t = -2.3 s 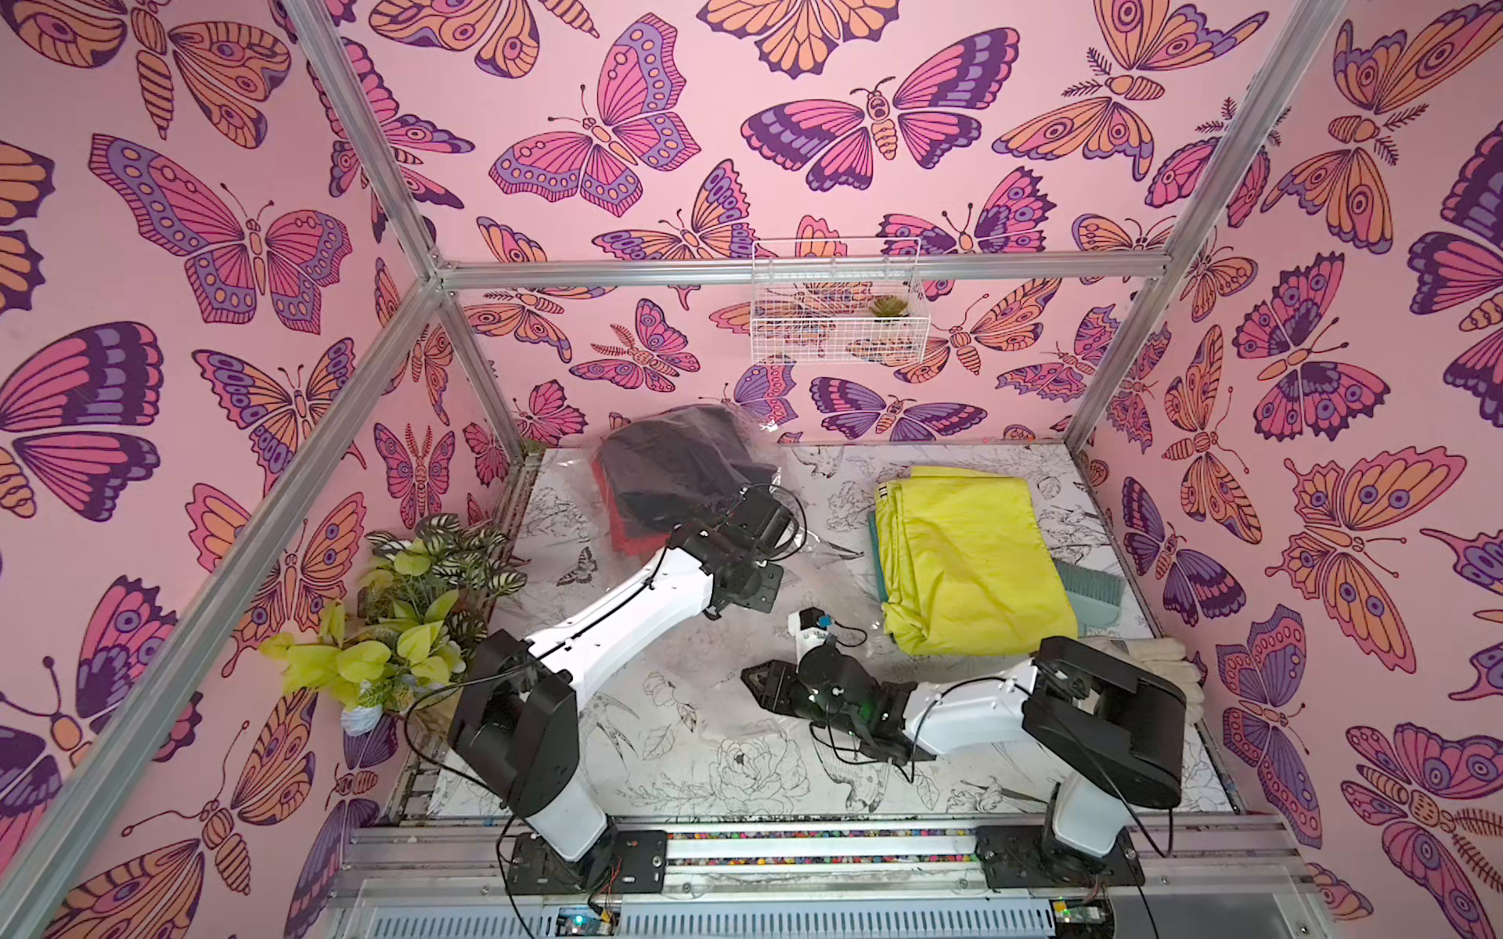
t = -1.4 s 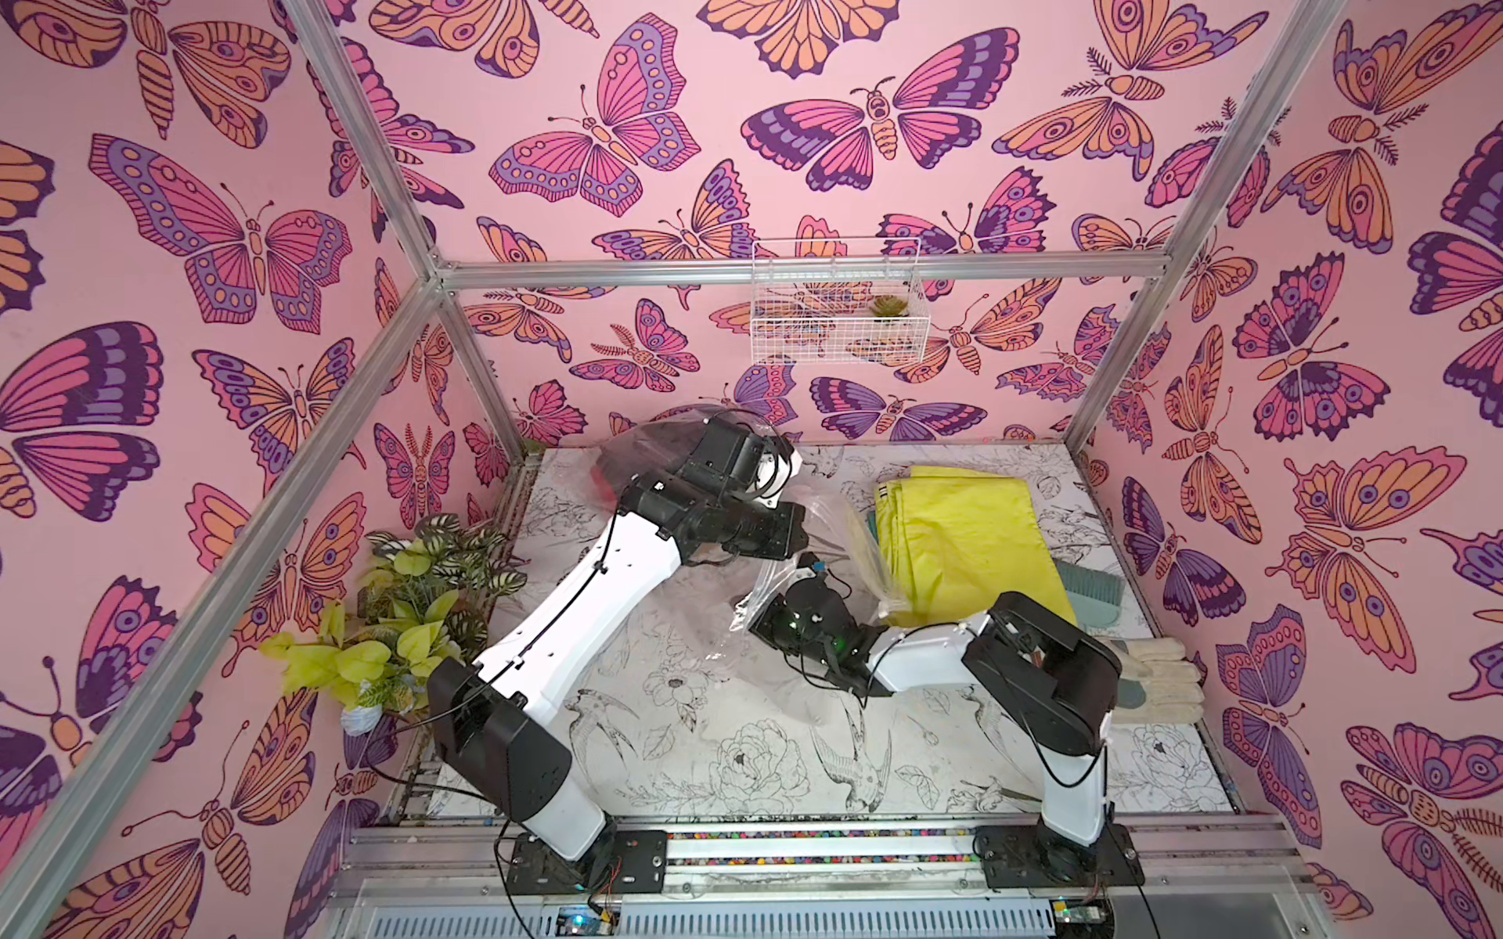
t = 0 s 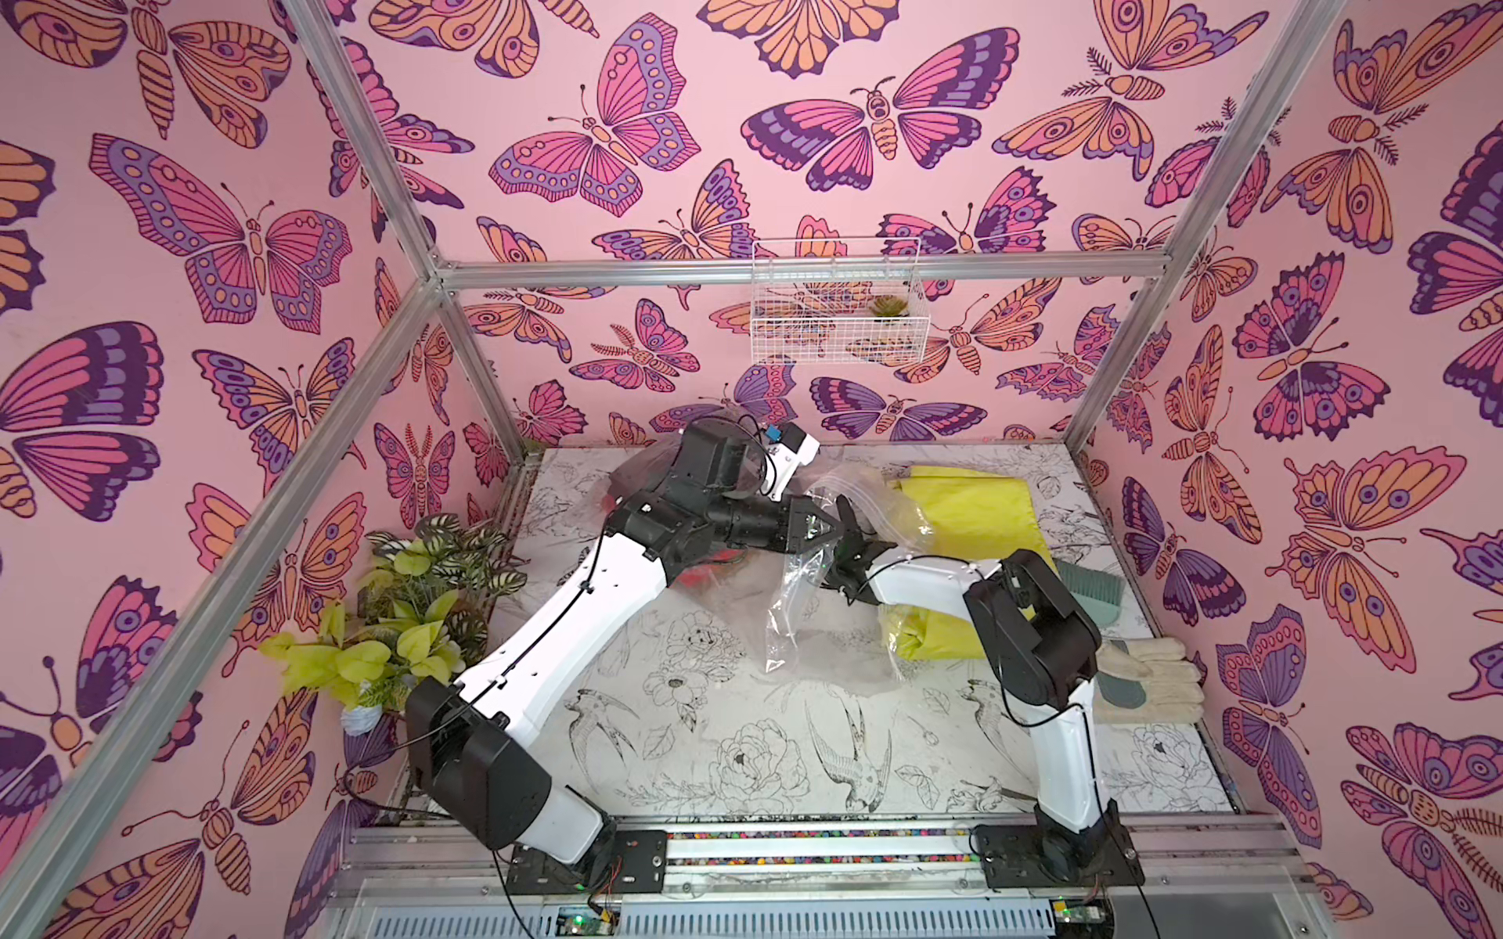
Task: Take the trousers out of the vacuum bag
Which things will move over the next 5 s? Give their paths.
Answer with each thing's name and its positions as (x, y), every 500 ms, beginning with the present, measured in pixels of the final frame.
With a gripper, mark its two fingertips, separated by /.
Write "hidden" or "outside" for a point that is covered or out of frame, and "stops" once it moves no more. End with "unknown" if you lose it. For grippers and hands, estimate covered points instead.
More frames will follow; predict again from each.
robot's left gripper: (843, 531)/(843, 531) (831, 544)/(832, 544) (816, 564)/(817, 564) (819, 567)/(820, 567) (818, 565)/(818, 565) (818, 565)/(818, 565) (815, 556)/(816, 556) (818, 562)/(819, 562) (823, 575)/(824, 575) stops

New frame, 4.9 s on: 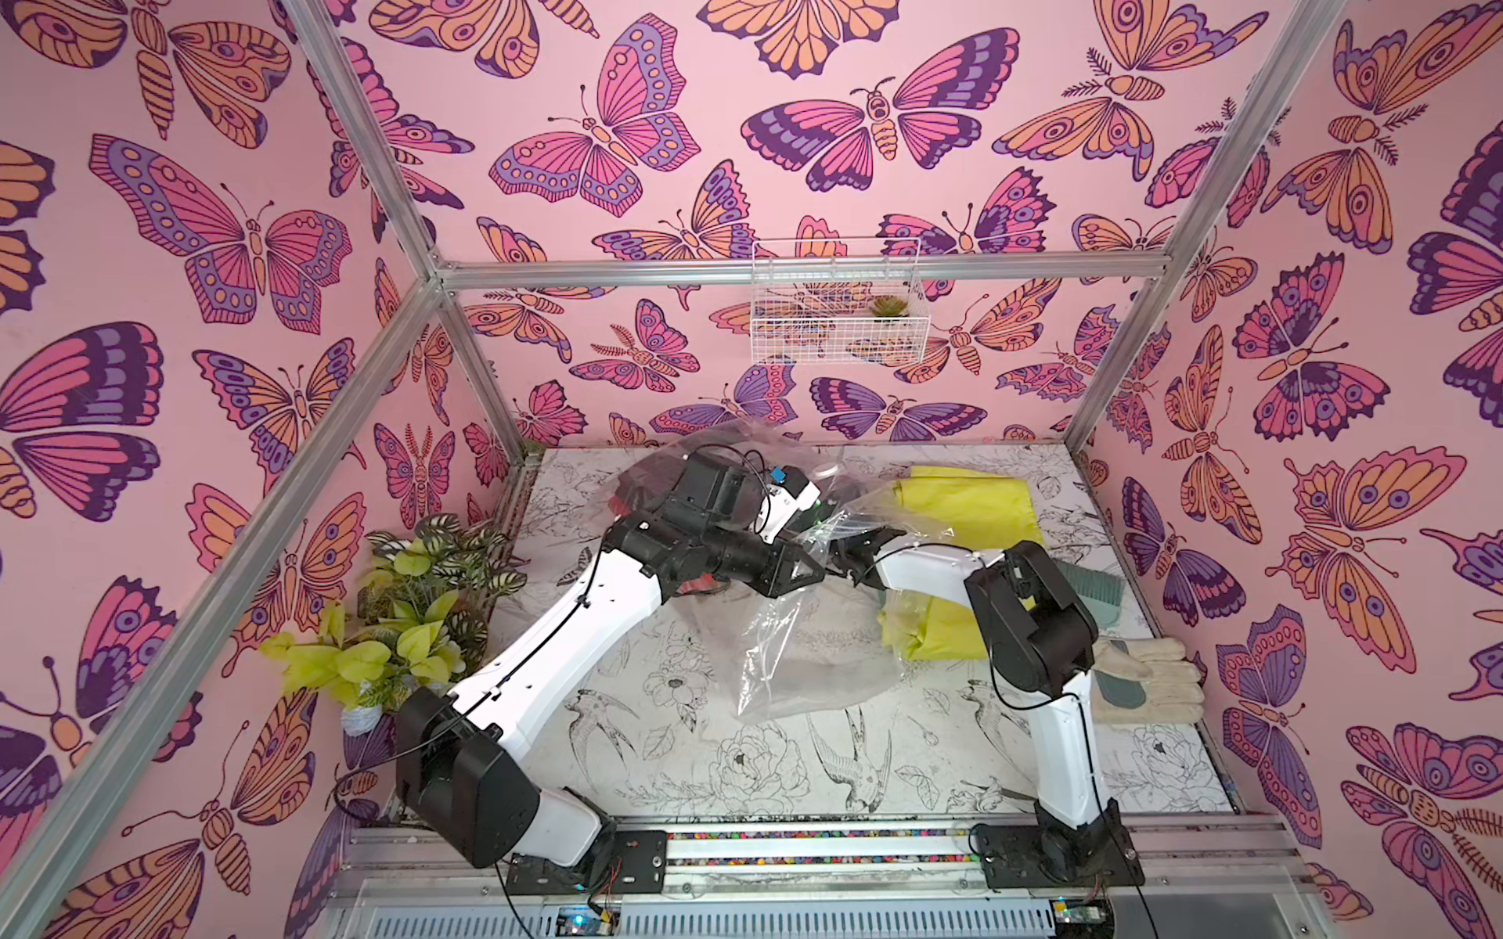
dark folded trousers: (698, 495) (698, 495) (696, 494) (695, 493) (700, 500) (709, 511) (714, 516) (714, 518) (716, 522) stops
clear plastic vacuum bag: (775, 566) (775, 563) (773, 560) (773, 560) (776, 566) (785, 574) (791, 580) (790, 580) (788, 586) (788, 598) (789, 604)
red folded garment: (693, 521) (693, 521) (691, 520) (690, 519) (695, 525) (704, 537) (709, 545) stops
robot's left gripper: (824, 576)/(824, 577) (824, 572)/(824, 572) (818, 562)/(819, 562) (817, 559)/(818, 559) (817, 575)/(817, 575) (814, 579)/(815, 579) (811, 577)/(812, 577) (803, 576)/(804, 576) (803, 587)/(804, 588) (817, 624)/(818, 624) (823, 631)/(823, 632)
robot's right gripper: (777, 506)/(789, 522) (772, 503)/(786, 522) (764, 501)/(778, 519) (767, 507)/(768, 509) (770, 505)/(772, 508) (780, 519)/(783, 521) (762, 509)/(763, 511) (753, 510)/(755, 513) (789, 547)/(792, 549) (799, 565)/(815, 580) (793, 559)/(814, 581)

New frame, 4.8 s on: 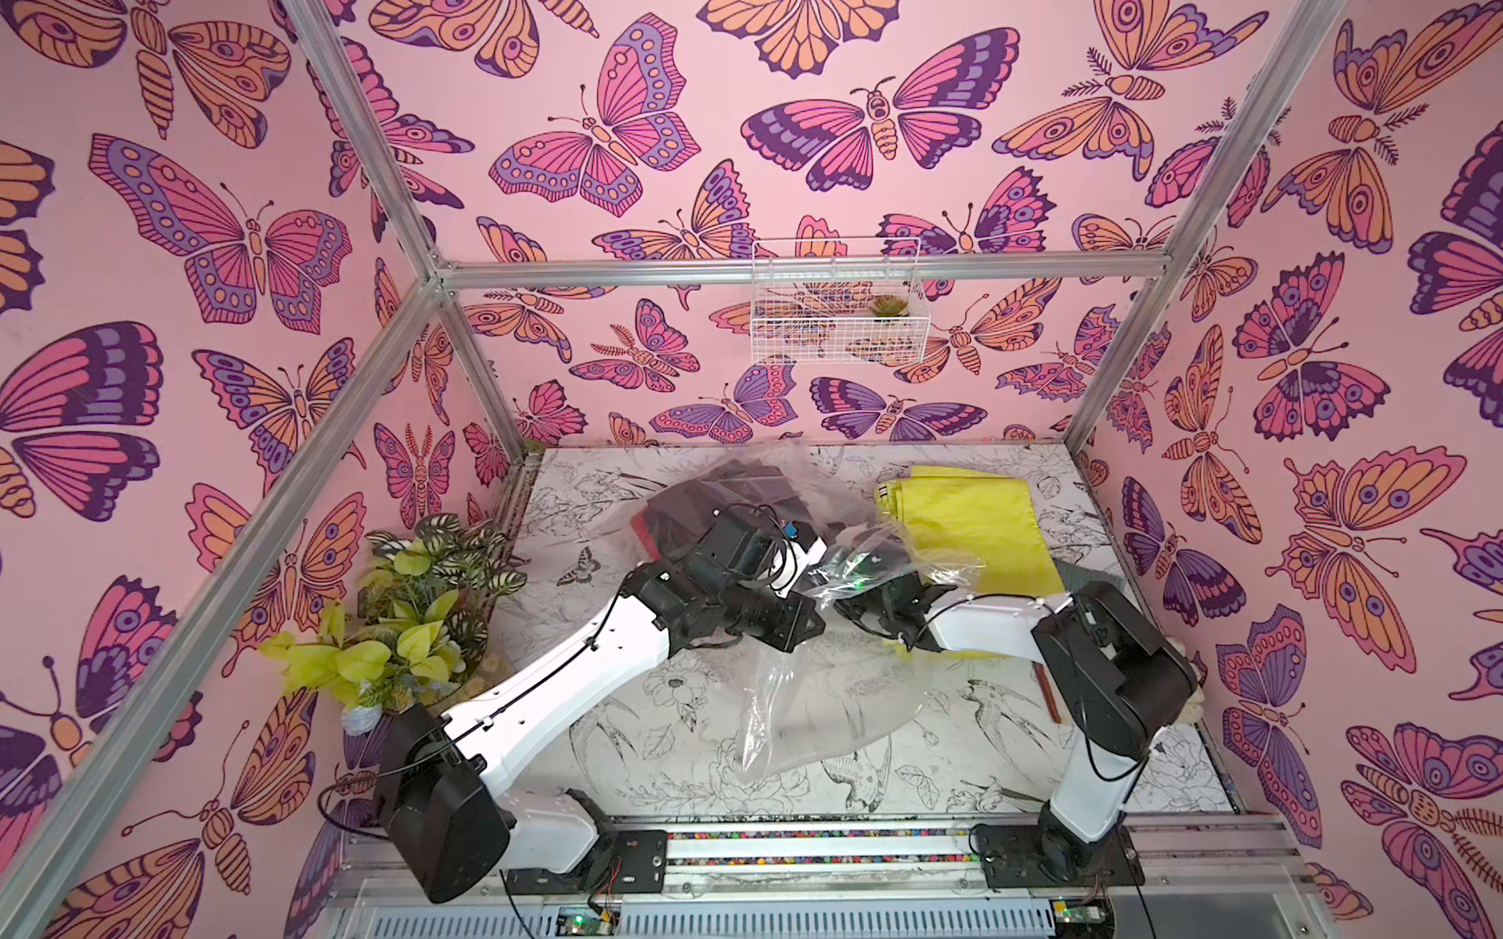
dark folded trousers: (723, 531) (723, 531) (721, 528) (721, 528) (721, 528) (721, 528) (721, 528) (716, 524) (714, 521) (714, 522) (738, 558)
robot's left gripper: (822, 628)/(823, 629) (824, 632)/(824, 633) (825, 632)/(825, 632) (825, 632)/(826, 633) (825, 633)/(826, 633) (825, 633)/(826, 633) (825, 630)/(826, 631) (826, 629)/(826, 629) (794, 616)/(833, 629) (739, 601)/(790, 622) (676, 600)/(735, 593)
robot's right gripper: (799, 562)/(821, 584) (789, 558)/(809, 580) (779, 550)/(794, 570) (780, 549)/(790, 566) (775, 548)/(787, 569) (770, 543)/(779, 564) (768, 538)/(777, 556) (759, 536)/(767, 551) (747, 524)/(749, 528) (740, 520)/(740, 524) (759, 545)/(759, 549)

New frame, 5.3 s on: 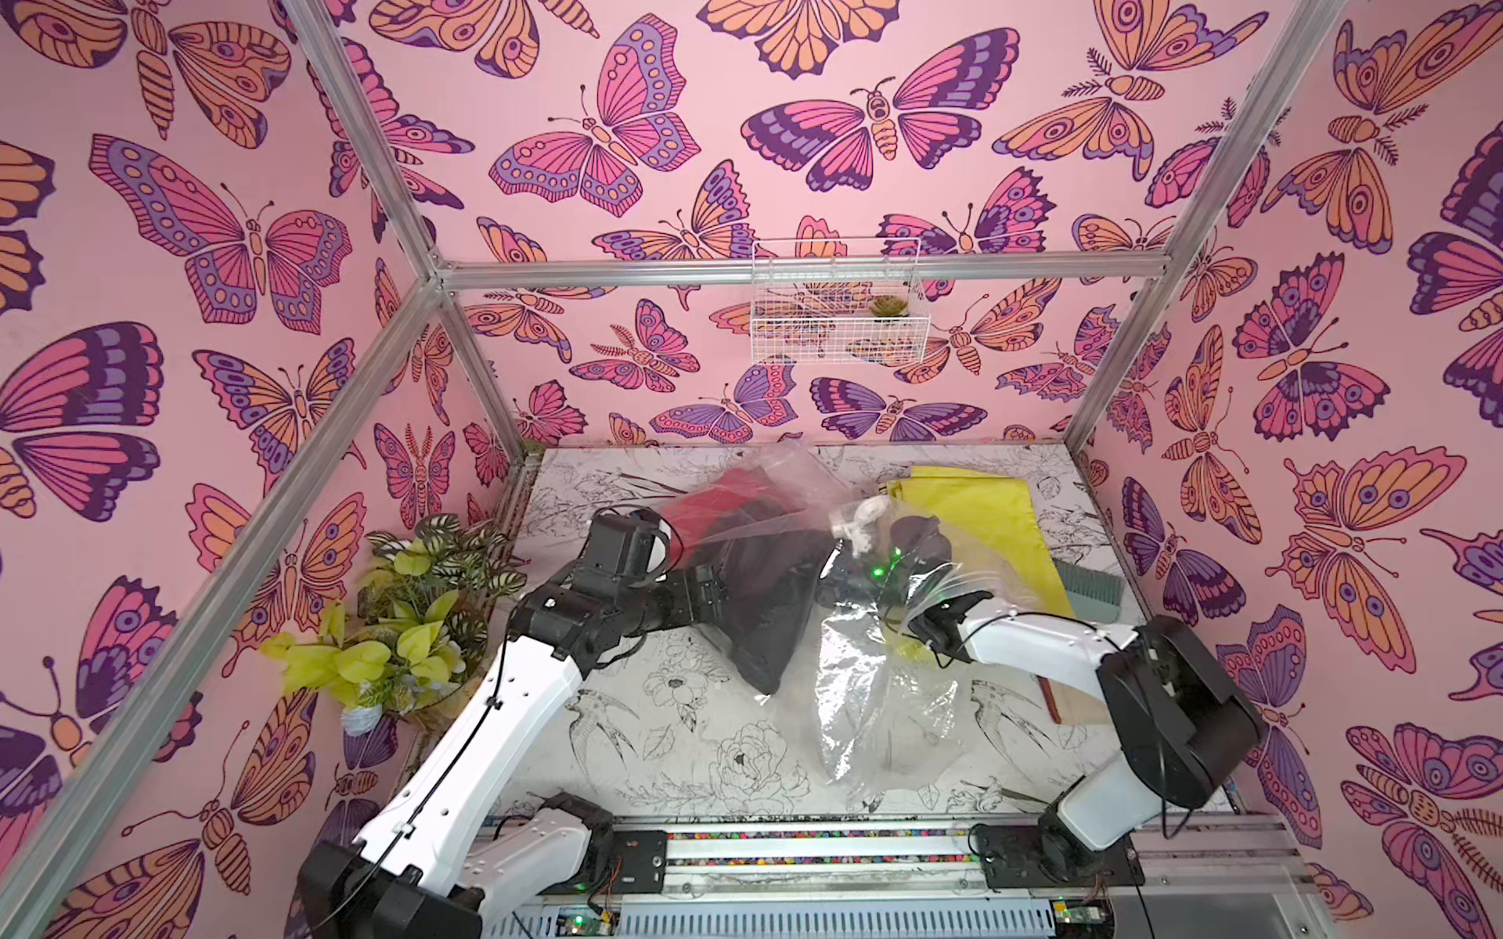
dark folded trousers: (761, 592) (793, 628) (784, 638) (760, 616) (736, 591) (728, 575) (743, 598) (795, 638) (845, 661) (881, 676) (881, 676)
clear plastic vacuum bag: (827, 617) (857, 652) (856, 657) (834, 636) (808, 611) (787, 592) (786, 597) (782, 603) stops
red folded garment: (737, 538) (765, 551) (760, 554) (747, 541) (731, 528) (716, 519) (716, 522) (717, 528) (720, 530) (723, 535) (707, 526)
robot's left gripper: (666, 603)/(725, 590) (676, 596)/(728, 579) (691, 571)/(736, 556) (694, 552)/(736, 536) (655, 531)/(690, 510) (637, 528)/(672, 505) (637, 529)/(672, 505) (638, 529)/(673, 505) (640, 528)/(680, 505) (741, 513)/(787, 508) (793, 600)/(836, 600)
robot's right gripper: (778, 570)/(780, 574) (818, 618)/(821, 621) (824, 628)/(827, 630) (812, 620)/(815, 622) (759, 570)/(762, 572) (743, 549)/(746, 551) (772, 584)/(775, 586) (818, 625)/(822, 626) (879, 651)/(883, 653) (911, 671)/(915, 672) (911, 671)/(915, 673)

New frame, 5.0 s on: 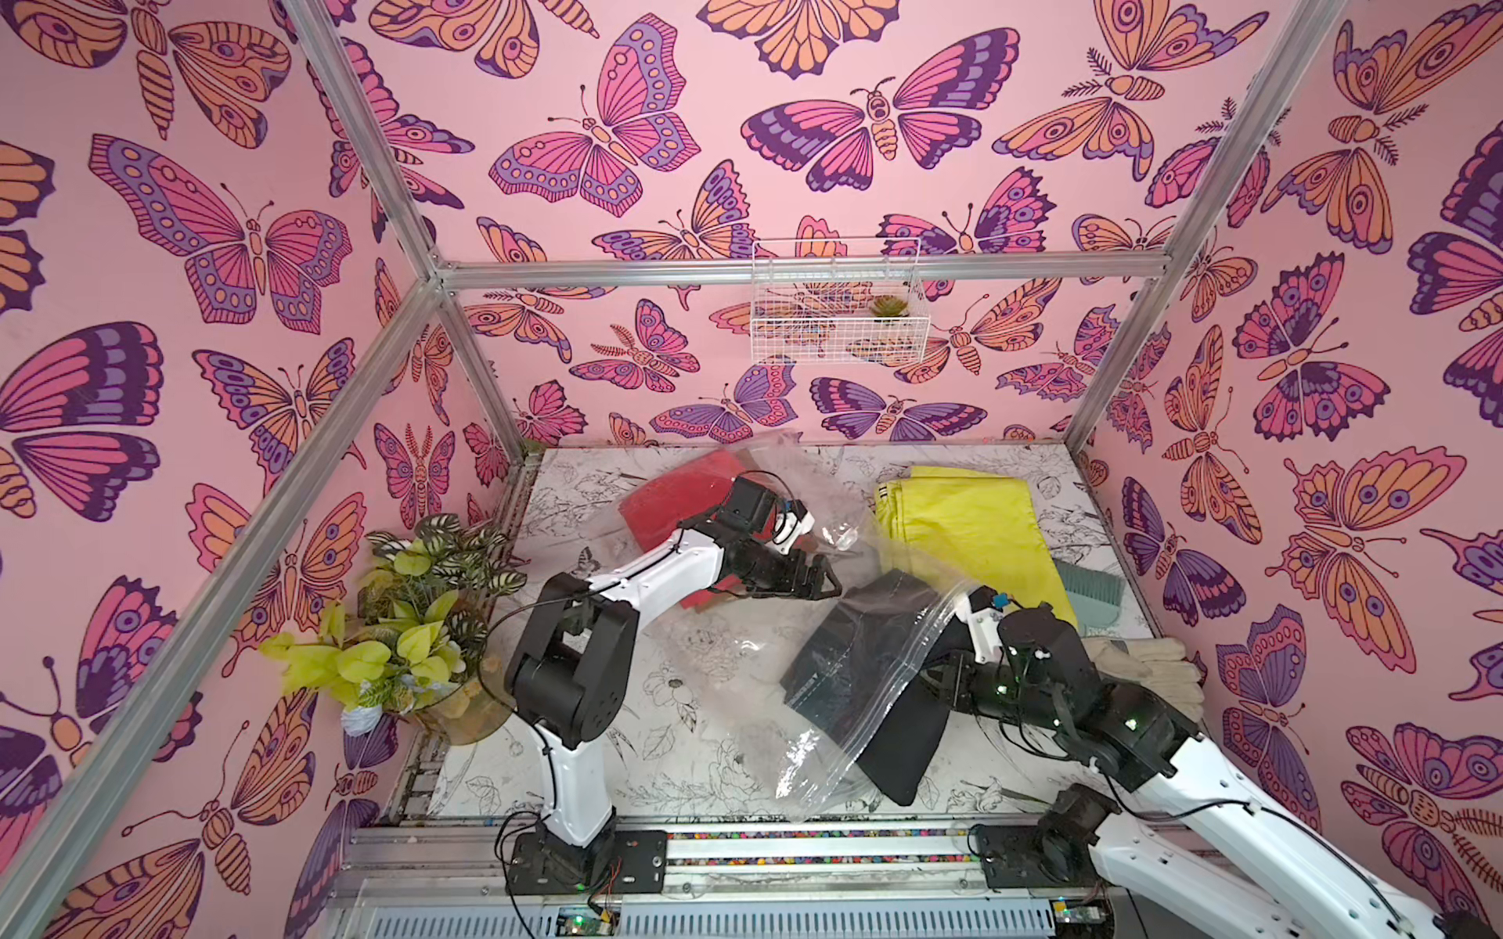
dark folded trousers: (881, 676) (878, 681) (875, 685) (888, 675) (892, 663) (894, 655) (900, 650) (902, 646) (906, 640) (906, 615) (914, 554)
clear plastic vacuum bag: (789, 613) (771, 599) (740, 580) (735, 579) (733, 576) (731, 575) (730, 575) (732, 575) (733, 575) (731, 573) (725, 565)
red folded garment: (707, 526) (702, 526) (674, 499) stops
robot's left gripper: (799, 591)/(841, 592) (773, 586)/(820, 583) (721, 556)/(767, 546) (700, 560)/(748, 548) (775, 586)/(830, 609) (827, 662)/(887, 715) (869, 677)/(932, 726) (900, 679)/(964, 728) (900, 676)/(932, 696) (900, 657)/(909, 663) (916, 582)/(925, 588)
robot's right gripper: (911, 671)/(915, 673) (910, 671)/(915, 672) (904, 675)/(908, 676) (917, 651)/(921, 653) (915, 630)/(920, 634) (923, 626)/(928, 630) (928, 623)/(933, 627) (930, 622)/(934, 626) (934, 620)/(938, 624) (924, 597)/(928, 601) (918, 525)/(923, 528)

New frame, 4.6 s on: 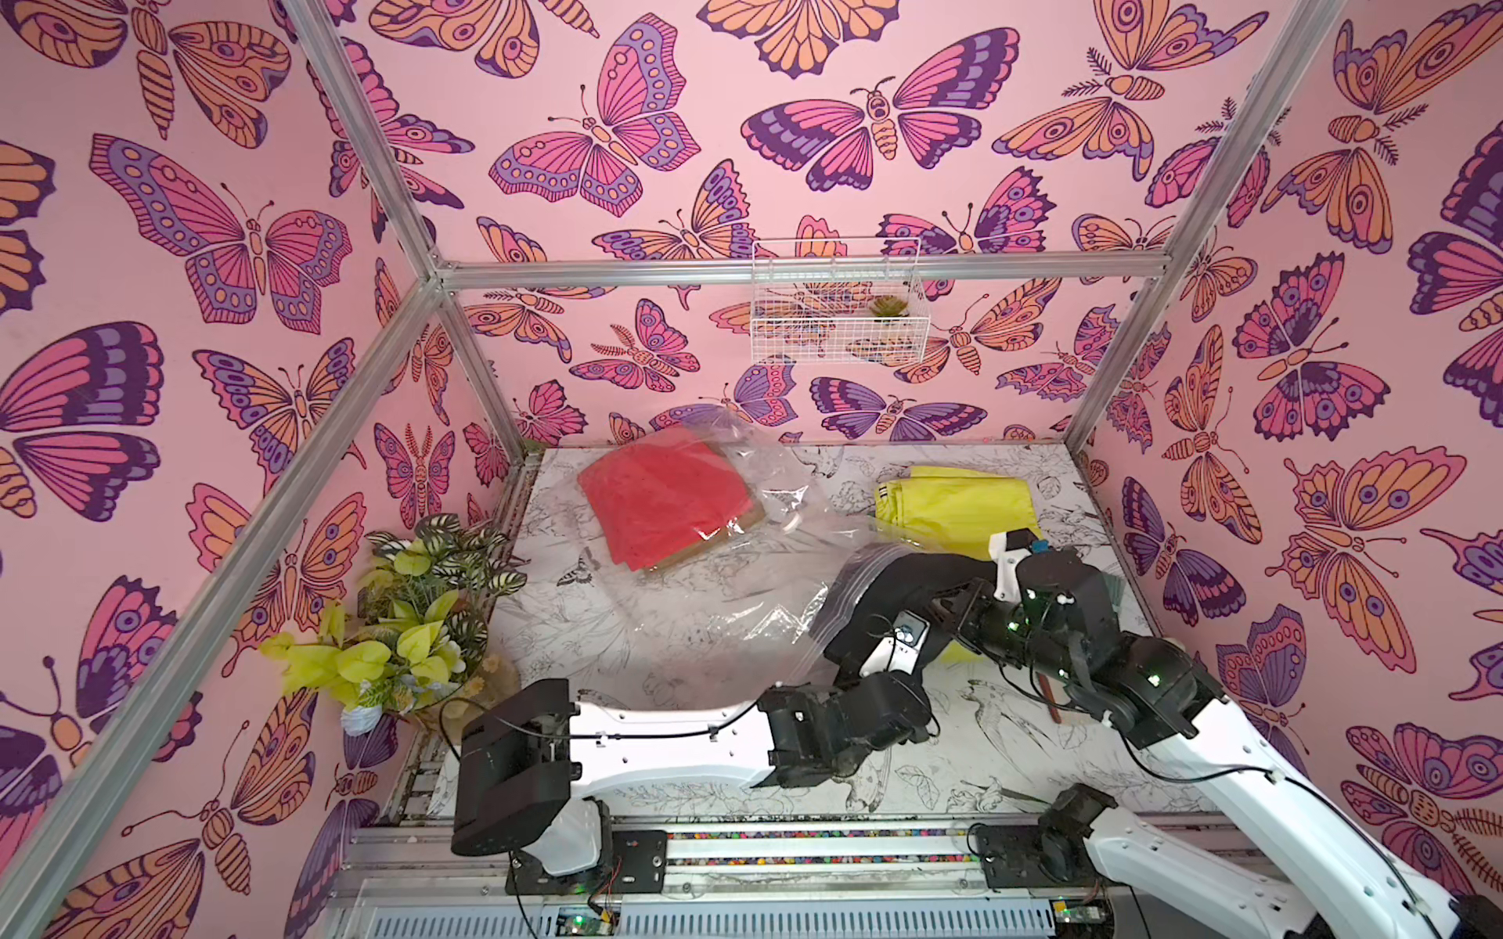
dark folded trousers: (906, 610) (916, 543) (970, 529) (1026, 515) (1070, 516) (1035, 484) (1002, 452) (977, 436) (981, 457) (976, 446) (968, 430)
robot's left gripper: (900, 657)/(909, 663) (916, 582)/(925, 588) (989, 546)/(998, 553) (1026, 558)/(1034, 565) (1064, 564)/(1071, 571) (1015, 517)/(1021, 522) (965, 470)/(970, 475) (937, 450)/(943, 456) (931, 464)/(936, 470) (944, 449)/(947, 457) (944, 423)/(945, 430)
robot's right gripper: (924, 597)/(928, 601) (918, 525)/(923, 527) (980, 488)/(986, 490) (1023, 503)/(1030, 506) (1062, 511)/(1070, 513) (1036, 467)/(1043, 469) (1006, 433)/(1010, 436) (989, 416)/(993, 419) (989, 433)/(991, 437) (1004, 428)/(1005, 435) (1001, 404)/(1001, 410)

